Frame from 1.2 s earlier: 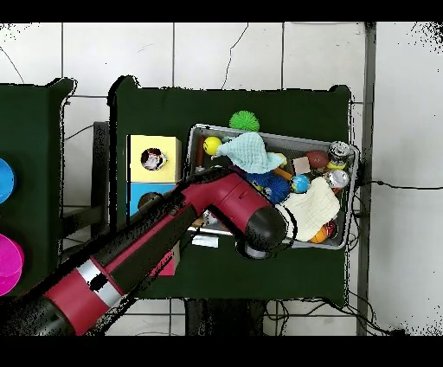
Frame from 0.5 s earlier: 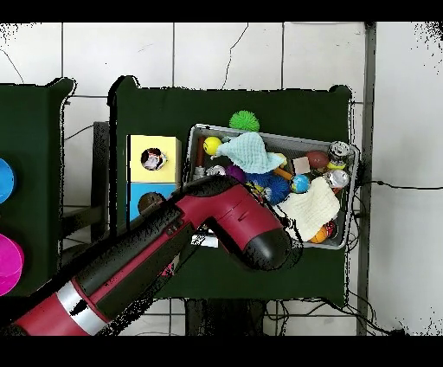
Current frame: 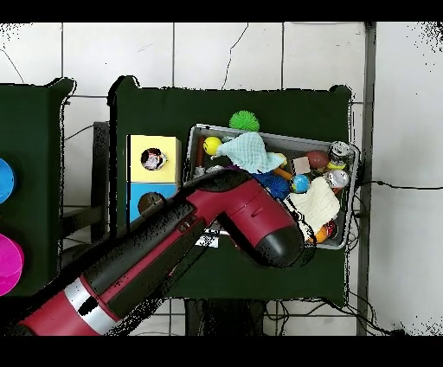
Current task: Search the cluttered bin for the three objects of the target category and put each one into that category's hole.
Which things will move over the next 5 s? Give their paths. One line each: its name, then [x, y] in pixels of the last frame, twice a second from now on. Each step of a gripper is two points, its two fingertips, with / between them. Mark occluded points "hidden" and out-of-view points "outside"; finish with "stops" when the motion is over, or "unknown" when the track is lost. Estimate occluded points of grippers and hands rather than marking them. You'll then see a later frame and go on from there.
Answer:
gripper: [270, 201]/[284, 206] [269, 192]/[284, 197] [265, 185]/[280, 189] [262, 181]/[277, 184] [263, 186]/[277, 190] [258, 189]/[272, 192] [257, 189]/[271, 192] [260, 193]/[273, 197] [254, 197]/[267, 200] [240, 204]/[253, 206] [255, 203]/[267, 206]

